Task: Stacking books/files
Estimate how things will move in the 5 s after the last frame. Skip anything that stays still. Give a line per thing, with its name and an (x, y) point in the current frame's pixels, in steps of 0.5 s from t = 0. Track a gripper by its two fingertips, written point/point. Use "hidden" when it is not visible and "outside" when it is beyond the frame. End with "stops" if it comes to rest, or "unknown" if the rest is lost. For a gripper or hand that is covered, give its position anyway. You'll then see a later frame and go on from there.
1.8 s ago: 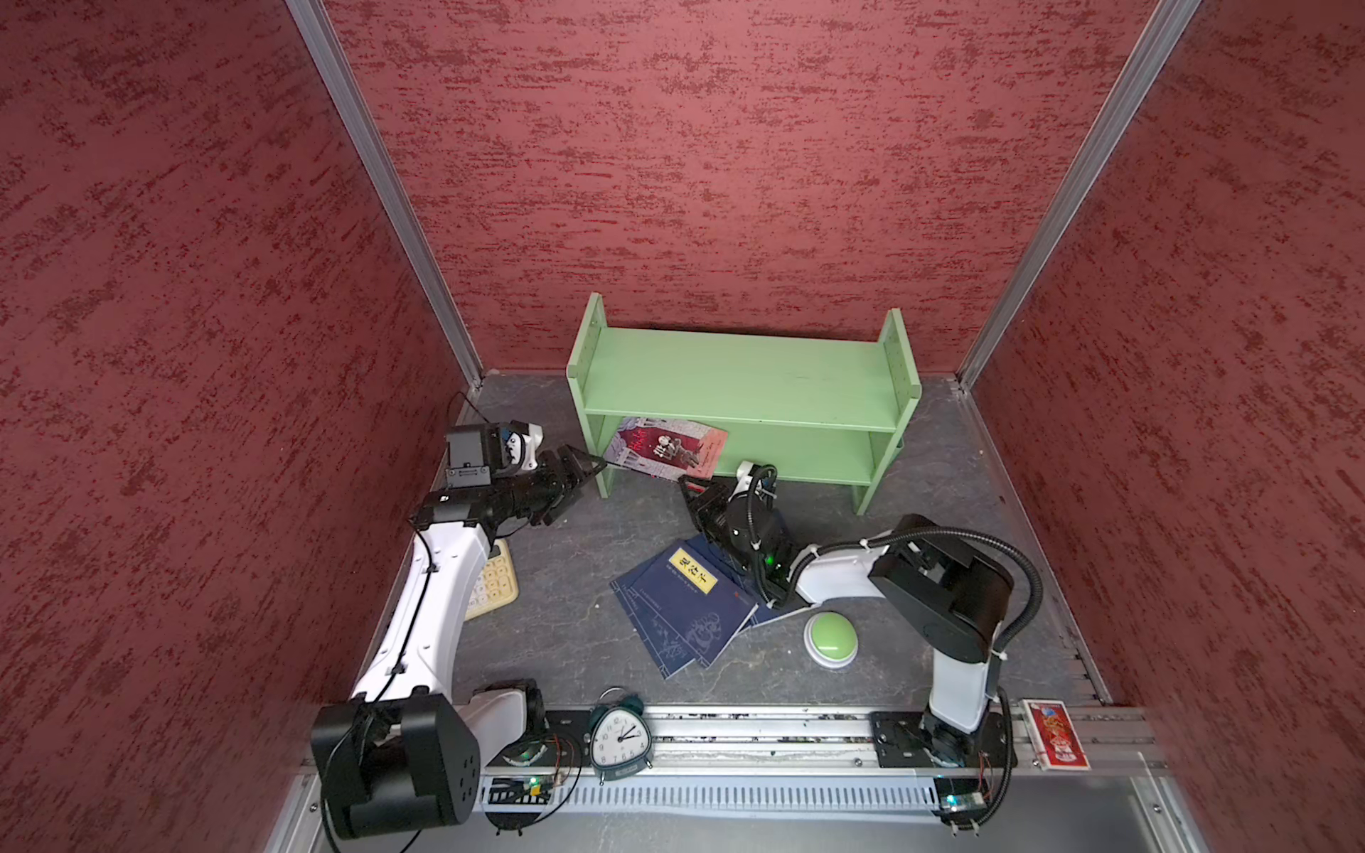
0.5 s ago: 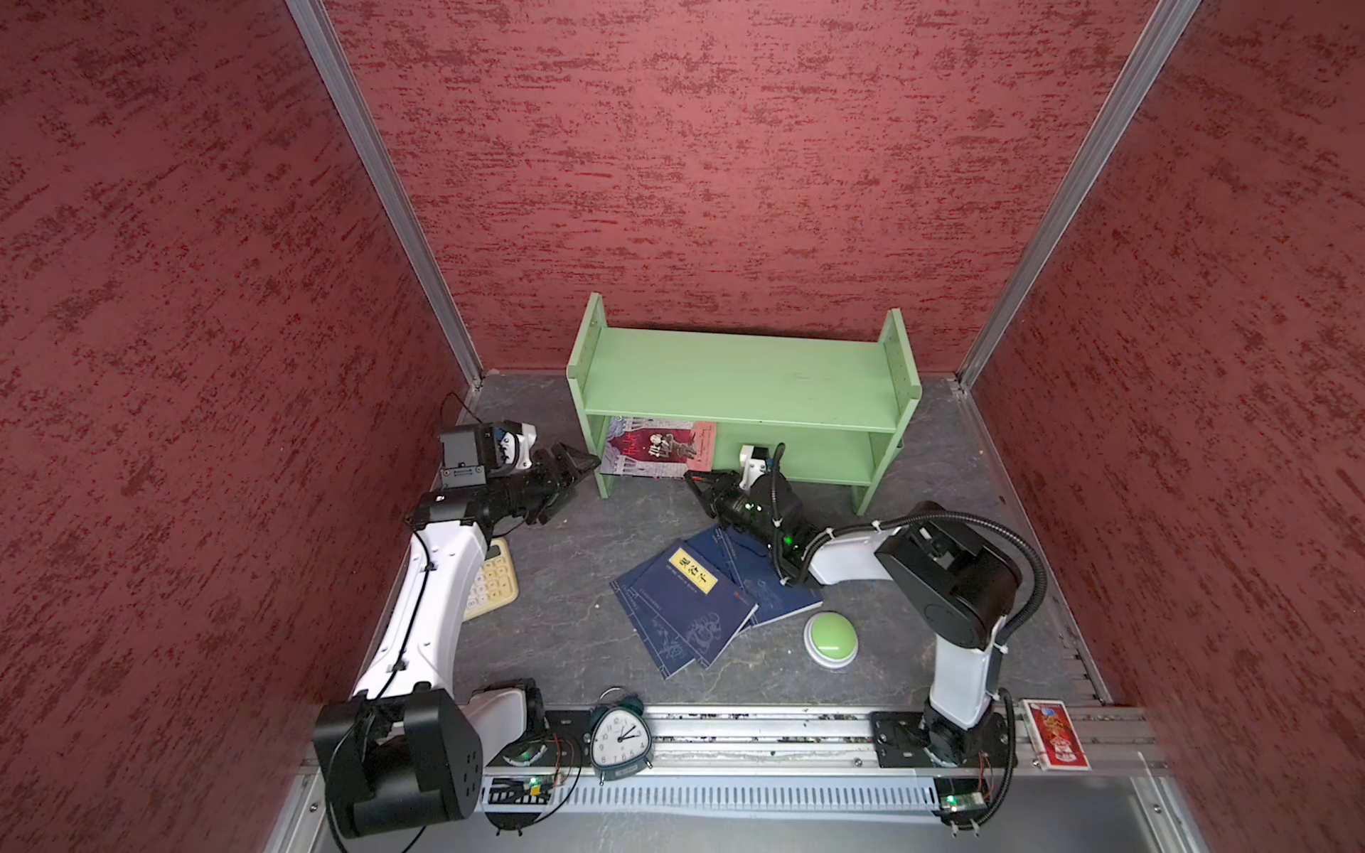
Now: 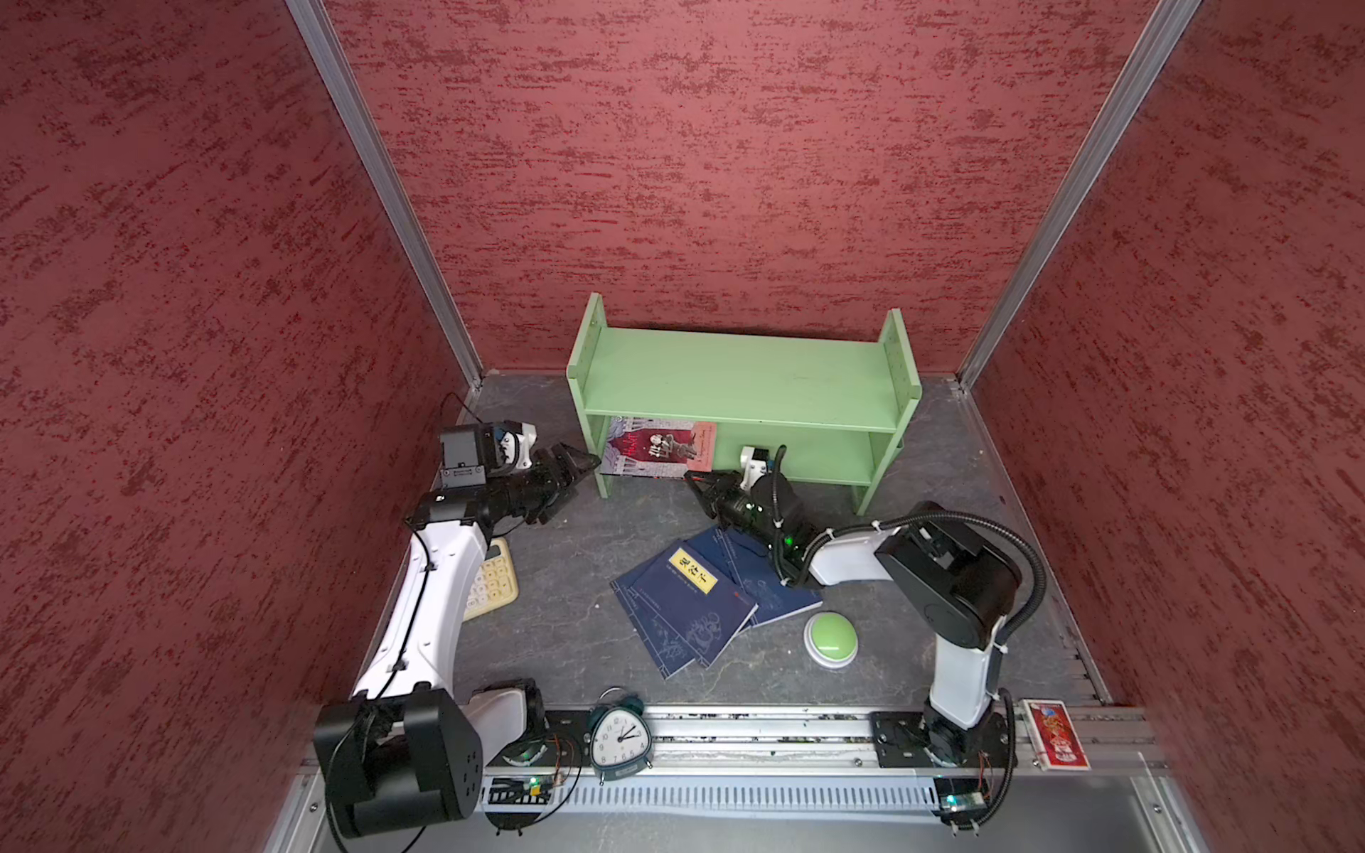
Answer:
robot's left gripper: (577, 489)/(599, 460) (577, 487)/(598, 458) (577, 485)/(599, 456) (577, 486)/(598, 457) (577, 490)/(599, 462) (583, 511)/(604, 481) (644, 539)/(671, 520) (644, 567)/(677, 554) (644, 580)/(678, 567) (658, 586)/(690, 574) (644, 575)/(678, 565)
robot's right gripper: (689, 473)/(689, 474) (691, 471)/(691, 472) (688, 465)/(688, 467) (687, 462)/(688, 473) (689, 456)/(695, 479) (702, 480)/(711, 500) (724, 538)/(743, 552) (734, 636)/(756, 647) (716, 646)/(738, 657) stops

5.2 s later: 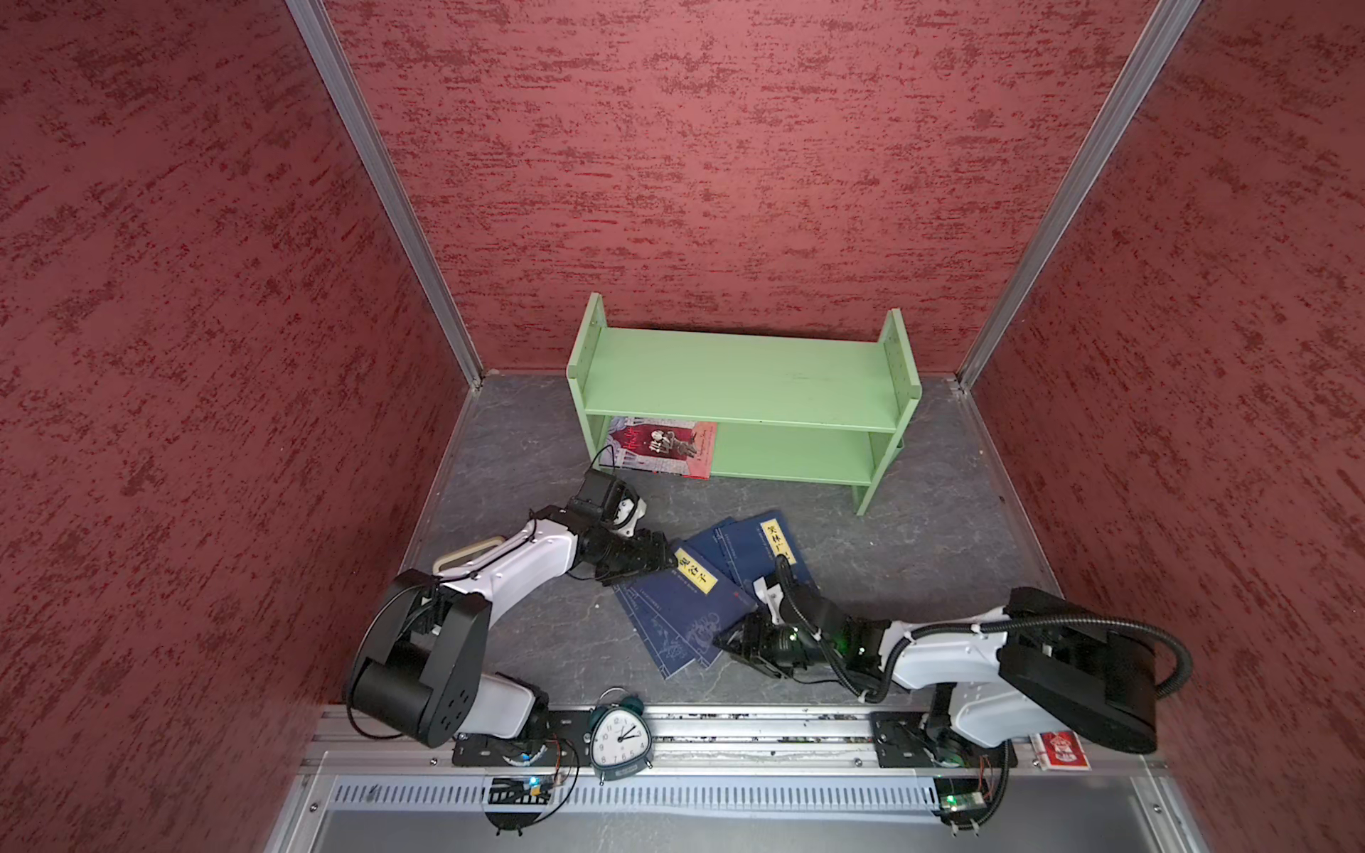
blue book with yellow label: (693, 599) (696, 600) (697, 603) (694, 590) (680, 521) (665, 452) (656, 400) (651, 380) stops
robot's left gripper: (642, 574)/(677, 565) (645, 580)/(681, 571) (648, 585)/(683, 576) (639, 552)/(673, 541) (607, 488)/(638, 475) (536, 407)/(558, 388) (551, 389)/(567, 374) (600, 393)/(617, 381) (614, 385)/(636, 371) (623, 372)/(648, 355) (579, 351)/(603, 331)
robot's right gripper: (714, 644)/(730, 655) (710, 643)/(724, 653) (718, 642)/(720, 643) (722, 637)/(724, 638) (736, 618)/(737, 618) (703, 507)/(705, 507) (693, 426)/(695, 426) (689, 401)/(690, 401) (691, 397)/(696, 398) (694, 378)/(710, 382) (701, 373)/(720, 377)

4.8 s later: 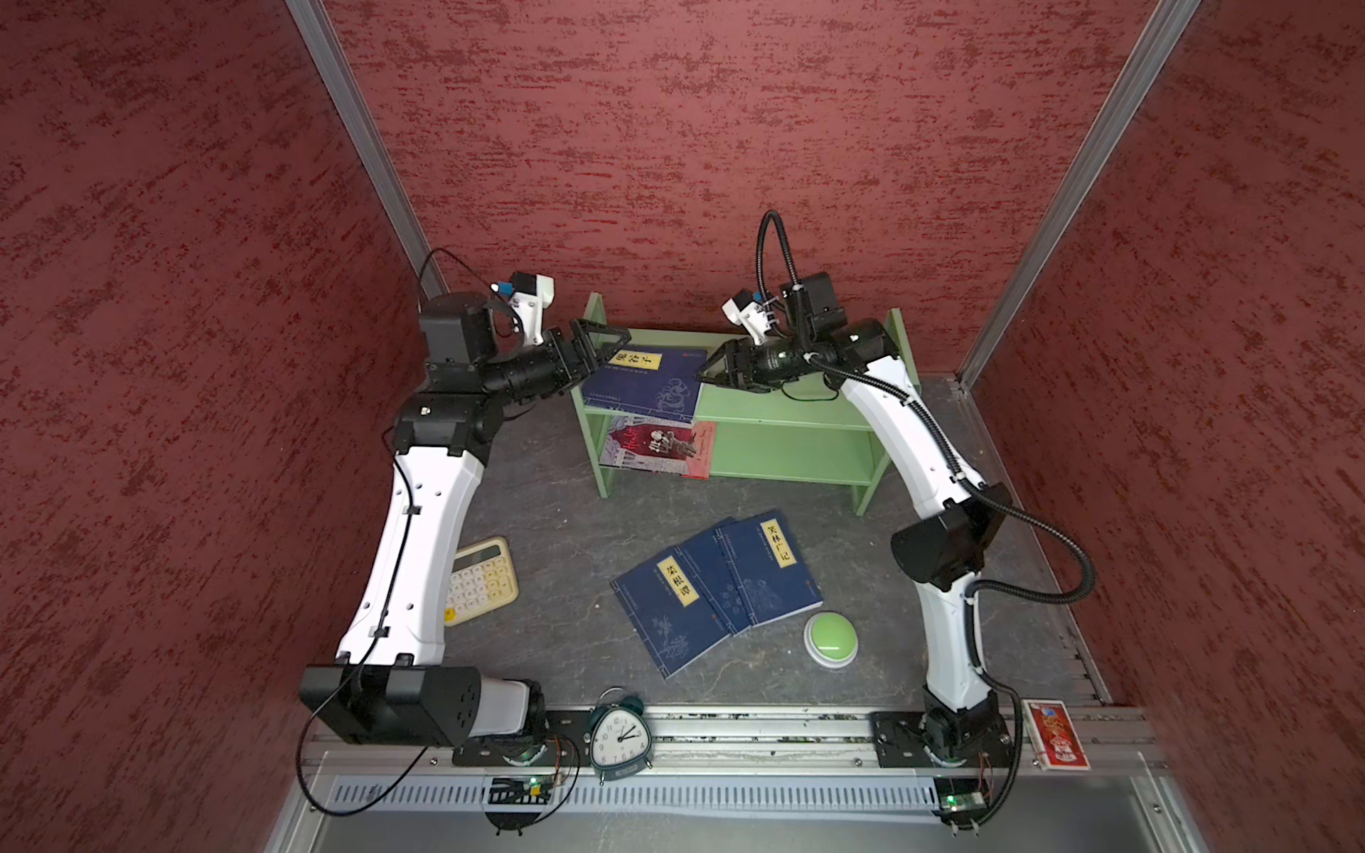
robot's left gripper: (601, 353)/(627, 335) (582, 390)/(604, 371) (621, 429)/(646, 417) (622, 426)/(648, 416) (622, 426)/(648, 416) (621, 426)/(647, 416) (610, 398)/(636, 388) (631, 346)/(668, 340) (627, 325)/(684, 325) (610, 324)/(670, 323) (612, 343)/(668, 341)
robot's right gripper: (699, 375)/(718, 379) (701, 373)/(720, 377) (701, 365)/(719, 369) (691, 357)/(706, 360) (693, 355)/(703, 357) (699, 355)/(699, 355) (716, 353)/(716, 353) (712, 350)/(734, 352) (721, 348)/(746, 353) (728, 367)/(753, 373) (734, 373)/(760, 379)

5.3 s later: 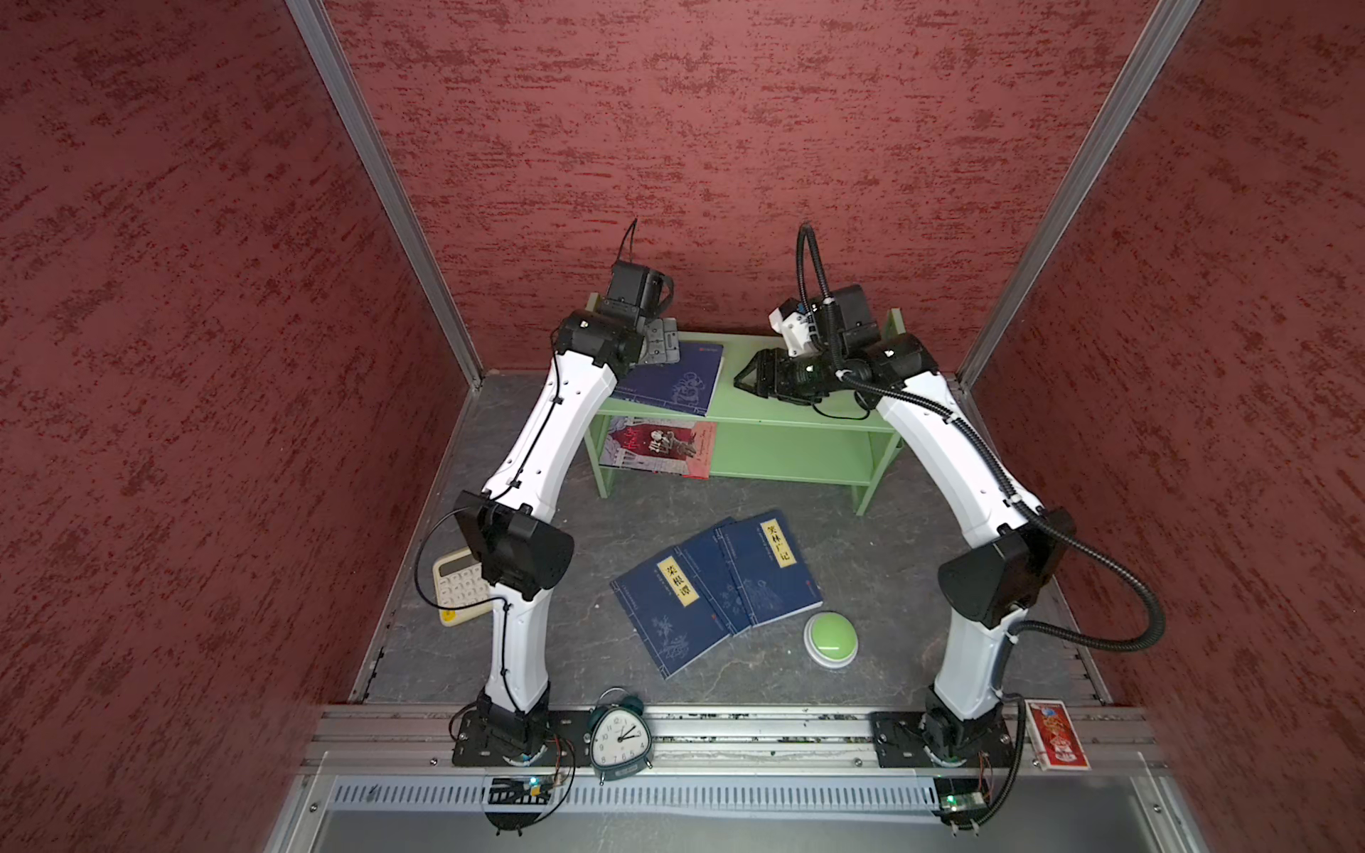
robot's left gripper: (606, 345)/(662, 339) (607, 349)/(662, 342) (608, 356)/(662, 348) (610, 362)/(664, 353) (609, 368)/(664, 359) (608, 369)/(663, 360) (611, 339)/(670, 333) (586, 277)/(654, 271) (551, 281)/(613, 261) (561, 293)/(618, 271) (564, 310)/(621, 289)
robot's right gripper: (738, 382)/(764, 387) (737, 381)/(763, 387) (735, 379)/(761, 385) (724, 373)/(750, 379) (720, 368)/(745, 374) (716, 366)/(740, 371) (714, 367)/(735, 372) (711, 369)/(728, 373) (702, 369)/(718, 373) stops

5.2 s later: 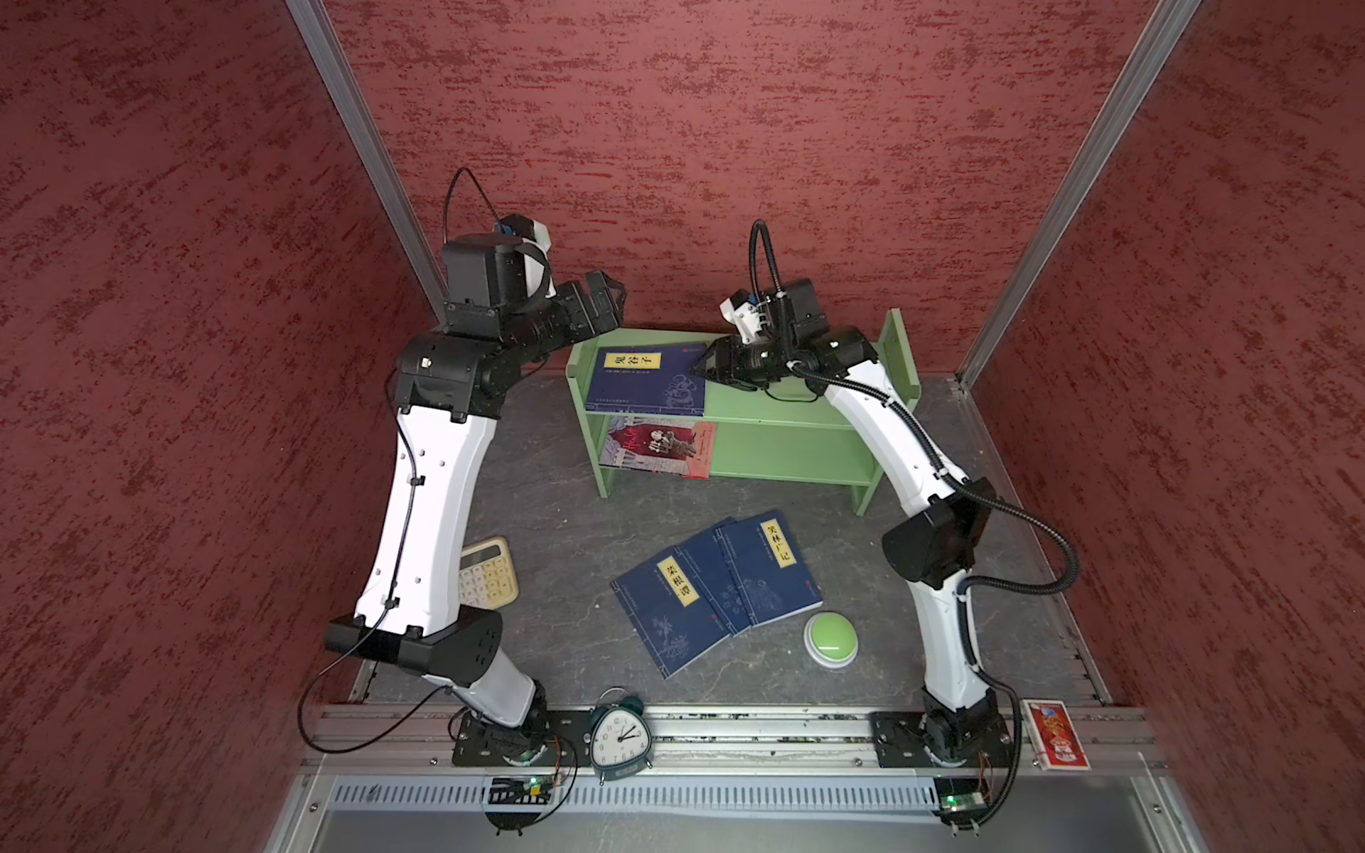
robot's left gripper: (565, 310)/(621, 289) (552, 324)/(608, 303) (563, 356)/(615, 335) (547, 377)/(594, 348) (560, 401)/(602, 368) (570, 437)/(612, 407) (643, 535)/(680, 513) (695, 549)/(734, 541) (695, 569)/(736, 568) stops
robot's right gripper: (691, 370)/(708, 375) (698, 364)/(720, 371) (698, 398)/(720, 402) (692, 400)/(711, 405) (686, 402)/(706, 407) (694, 393)/(718, 396) (753, 463)/(774, 462) (784, 557)/(809, 566) (792, 558)/(817, 570) (782, 557)/(808, 568) (764, 555)/(788, 564)

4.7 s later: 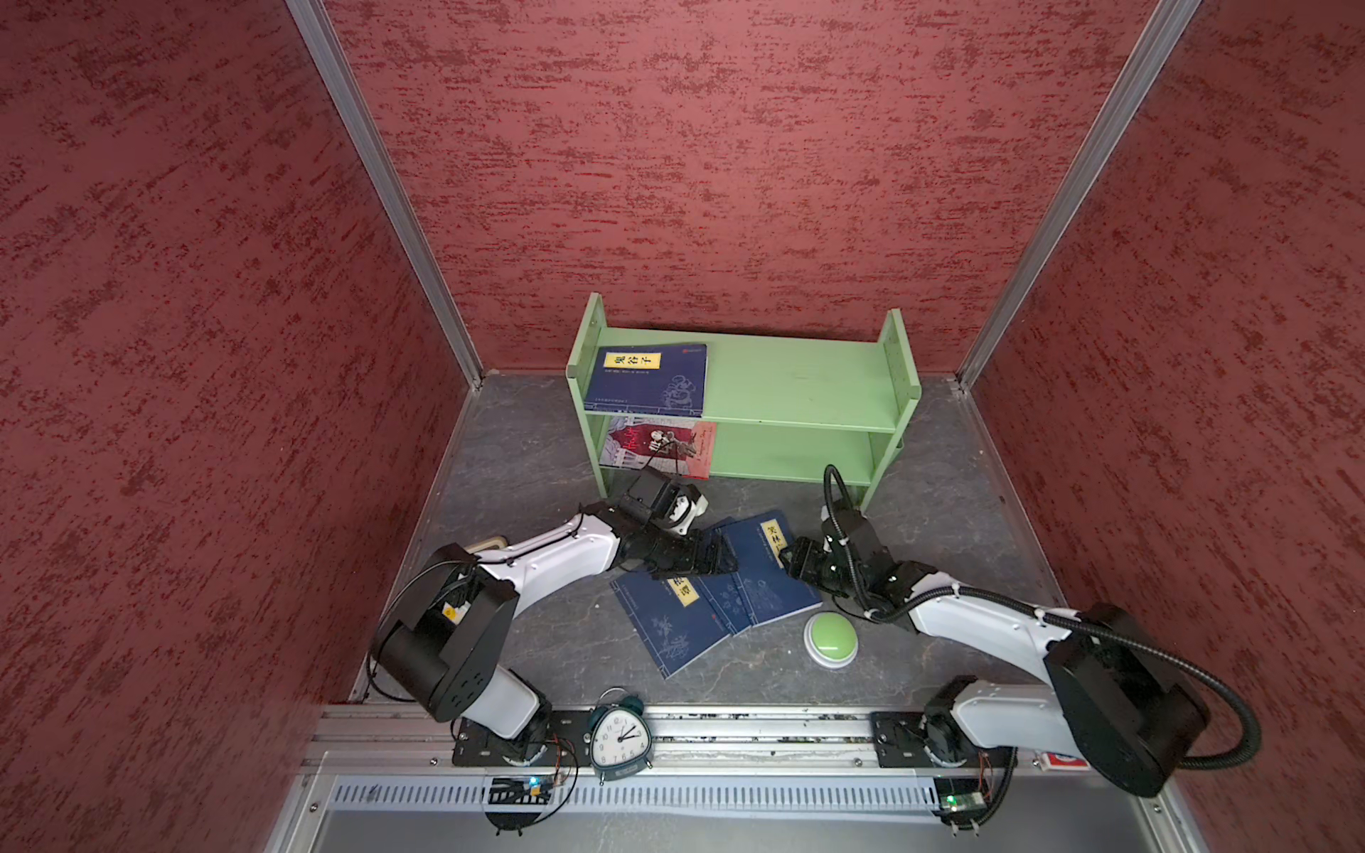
blue book with yellow label: (768, 567) (768, 567) (768, 567) (764, 566) (751, 564) (735, 561) (727, 561) (727, 559) (717, 566) stops
robot's left gripper: (695, 572)/(737, 569) (695, 571)/(736, 567) (704, 583)/(745, 579) (705, 577)/(747, 573) (704, 578)/(746, 573) (693, 573)/(734, 562) (683, 571)/(722, 558) (687, 577)/(718, 564) (683, 592)/(710, 581) (676, 591)/(696, 580) (683, 584)/(709, 566)
robot's right gripper: (779, 556)/(804, 567) (763, 557)/(787, 566) (780, 555)/(807, 564) (774, 557)/(801, 565) (761, 558)/(784, 564) (743, 567)/(765, 572) (739, 564)/(763, 569) (735, 552)/(756, 557) (728, 559)/(746, 561) (723, 571)/(743, 572) (719, 575)/(739, 576)

